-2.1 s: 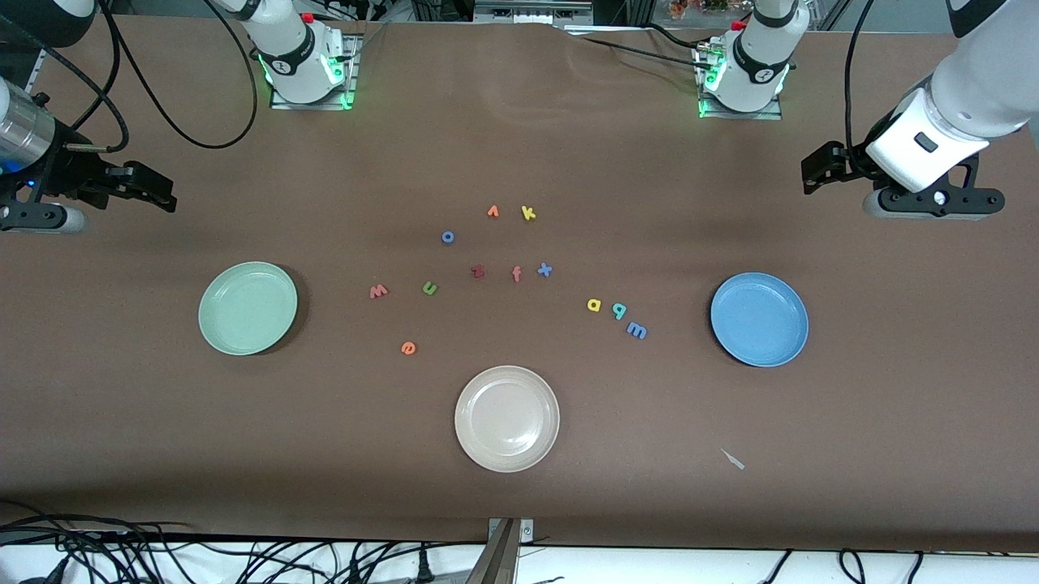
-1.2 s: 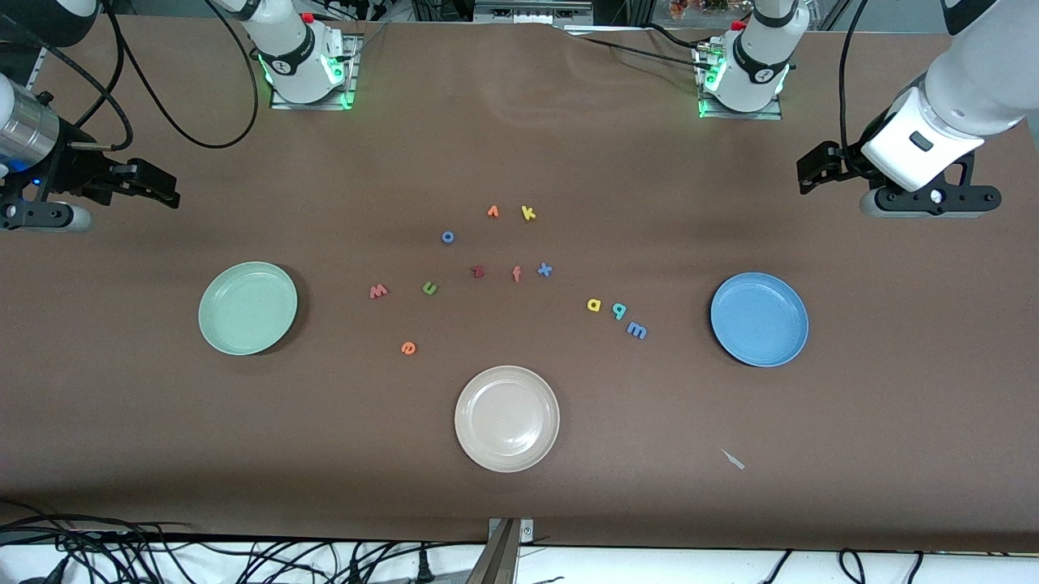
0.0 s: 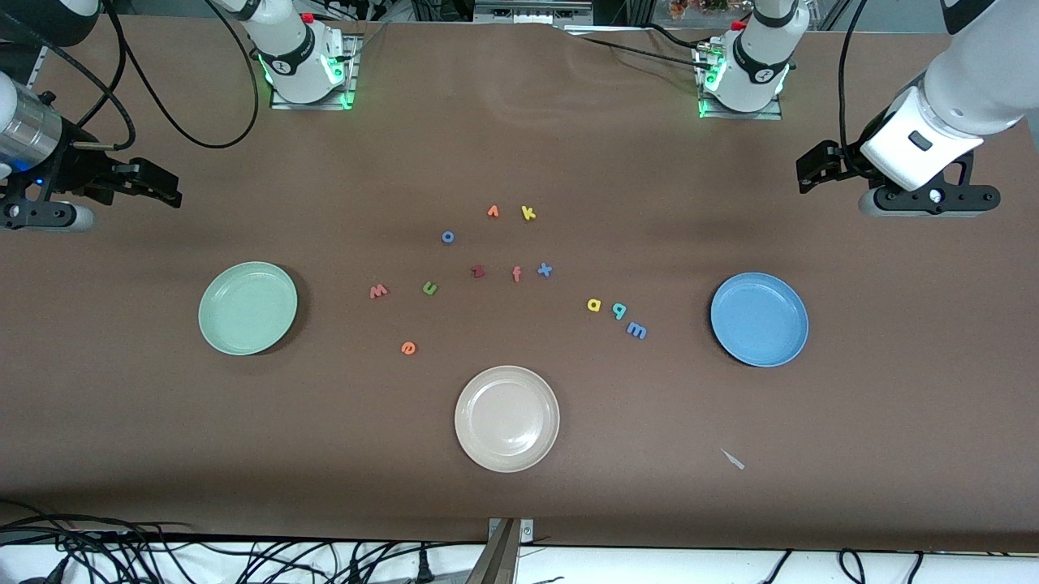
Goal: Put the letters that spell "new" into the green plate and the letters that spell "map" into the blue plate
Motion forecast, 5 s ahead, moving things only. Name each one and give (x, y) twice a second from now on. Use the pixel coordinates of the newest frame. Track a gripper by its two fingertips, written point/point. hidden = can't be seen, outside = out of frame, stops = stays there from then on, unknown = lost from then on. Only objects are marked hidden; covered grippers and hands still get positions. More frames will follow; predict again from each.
robot's left gripper: (803, 186)/(867, 187) (803, 186)/(867, 187) (802, 186)/(866, 187) (802, 186)/(866, 187) (802, 186)/(866, 187) (802, 186)/(866, 187) (802, 186)/(866, 187) (802, 186)/(866, 187) (801, 187)/(865, 187) (789, 197)/(851, 198) (763, 228)/(819, 220)
robot's right gripper: (115, 200)/(177, 202) (115, 200)/(177, 202) (118, 202)/(179, 204) (119, 202)/(181, 204) (119, 202)/(181, 204) (119, 202)/(181, 204) (119, 202)/(181, 204) (120, 202)/(181, 204) (121, 202)/(182, 204) (148, 222)/(206, 224) (240, 262)/(293, 268)

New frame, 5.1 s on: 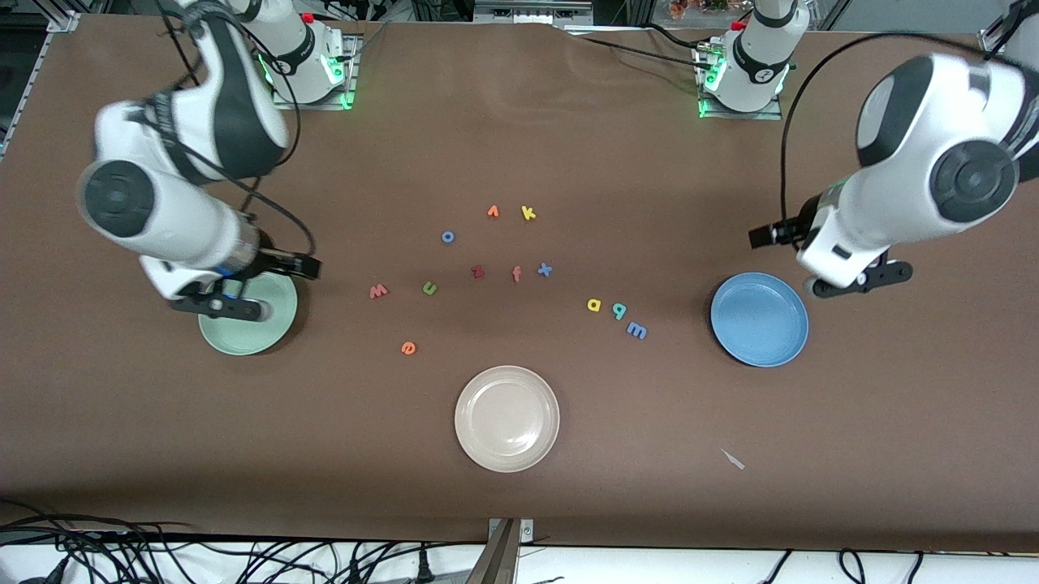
robot's left gripper: (758, 238)/(813, 226) (711, 276)/(752, 249) (640, 307)/(668, 272) (641, 338)/(659, 299) (636, 347)/(654, 308) (620, 346)/(638, 310) (618, 348)/(634, 315) (624, 343)/(630, 331) (637, 343)/(643, 331) (722, 335)/(730, 324) (748, 322)/(756, 312)
robot's right gripper: (257, 266)/(309, 274) (346, 287)/(389, 302) (389, 298)/(425, 319) (403, 288)/(438, 307) (406, 282)/(437, 301) (417, 281)/(439, 294) (424, 285)/(434, 291) (402, 288)/(412, 294) (309, 289)/(322, 293) (255, 295)/(268, 296) (237, 294)/(261, 297)

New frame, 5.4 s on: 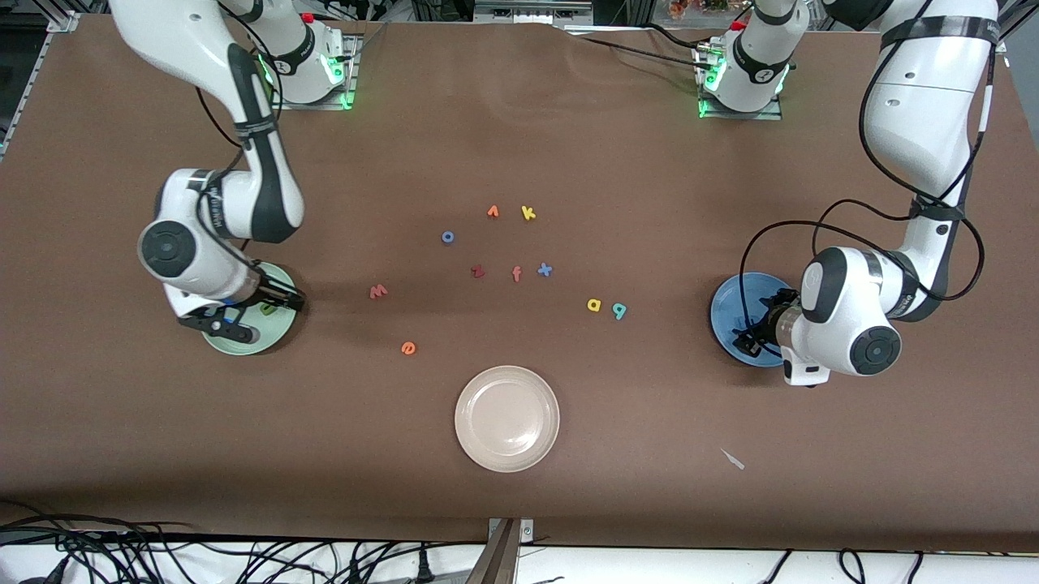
red letter w: (378, 292) hidden hidden hidden hidden hidden (383, 292) (386, 292) hidden (271, 289) hidden
yellow letter a: (594, 303) (594, 303) (594, 303) hidden hidden hidden hidden hidden (725, 313) (771, 308) hidden
robot's left gripper: (735, 330)/(759, 303) (656, 328)/(681, 292) (608, 320)/(637, 289) (584, 317)/(608, 286) (586, 314)/(597, 294) (585, 315)/(595, 297) (587, 313)/(592, 303) (631, 317)/(639, 307) (731, 321)/(742, 313) (768, 311)/(779, 305) (762, 322)/(795, 305)
robot's right gripper: (252, 292)/(294, 305) (324, 280)/(354, 309) (372, 278)/(392, 313) (371, 278)/(390, 312) (369, 280)/(385, 310) (374, 288)/(382, 304) (376, 291)/(382, 301) (375, 288)/(382, 297) (289, 283)/(300, 289) (251, 290)/(264, 294) (233, 292)/(275, 307)

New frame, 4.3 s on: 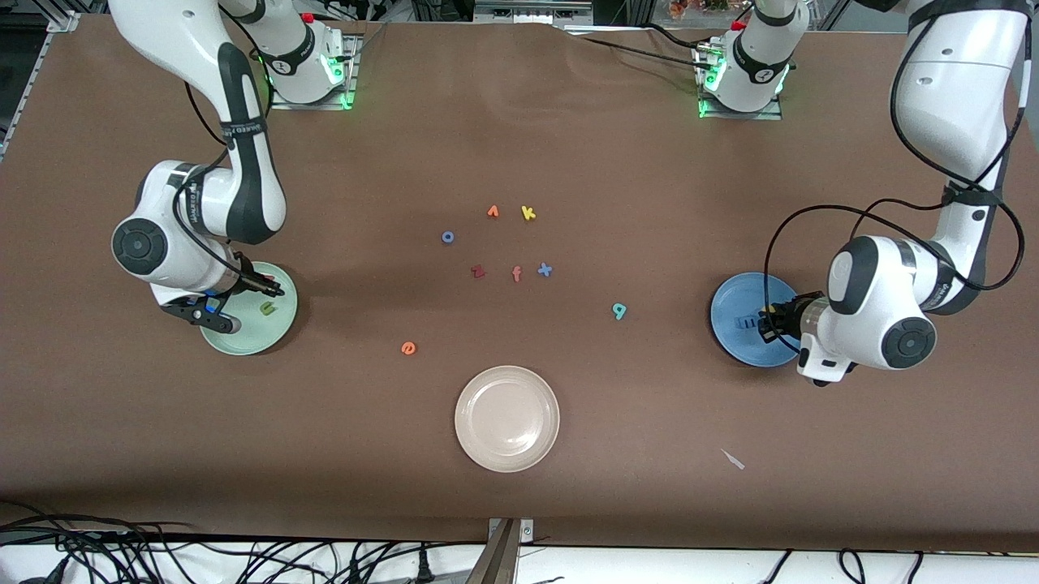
robot's left gripper: (762, 314)/(772, 307) (762, 316)/(784, 303) (750, 314)/(794, 306) (673, 295)/(717, 307) (618, 294)/(651, 311) (610, 291)/(637, 306) (612, 302)/(637, 315) (612, 302)/(631, 313) (619, 308)/(630, 313) (710, 318)/(722, 324) (770, 304)/(782, 310)
robot's right gripper: (258, 283)/(270, 287) (239, 291)/(269, 303) (254, 299)/(297, 314) (317, 312)/(358, 328) (365, 332)/(404, 346) (386, 338)/(422, 351) (400, 342)/(416, 348) (403, 344)/(414, 348) (388, 340)/(400, 345) (309, 314)/(322, 318) (271, 292)/(283, 297)

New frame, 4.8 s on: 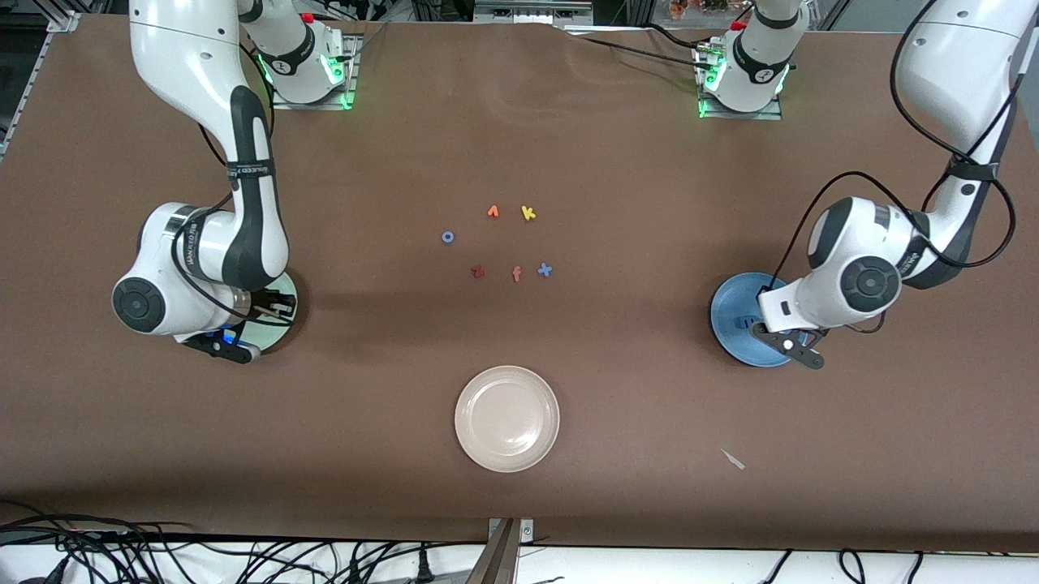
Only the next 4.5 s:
robot's left gripper: (770, 313)/(782, 320) (746, 291)/(757, 298) (752, 291)/(787, 311) (811, 266)/(865, 290) (865, 245)/(932, 268) (872, 246)/(942, 268) (874, 245)/(940, 251) (871, 213)/(938, 212) stops
robot's right gripper: (277, 295)/(290, 299) (258, 296)/(274, 302) (247, 295)/(289, 309) (272, 284)/(318, 294) (280, 272)/(330, 276) (200, 250)/(256, 251) (112, 208)/(176, 213) (83, 200)/(147, 207) (83, 188)/(146, 194) (87, 188)/(150, 194)

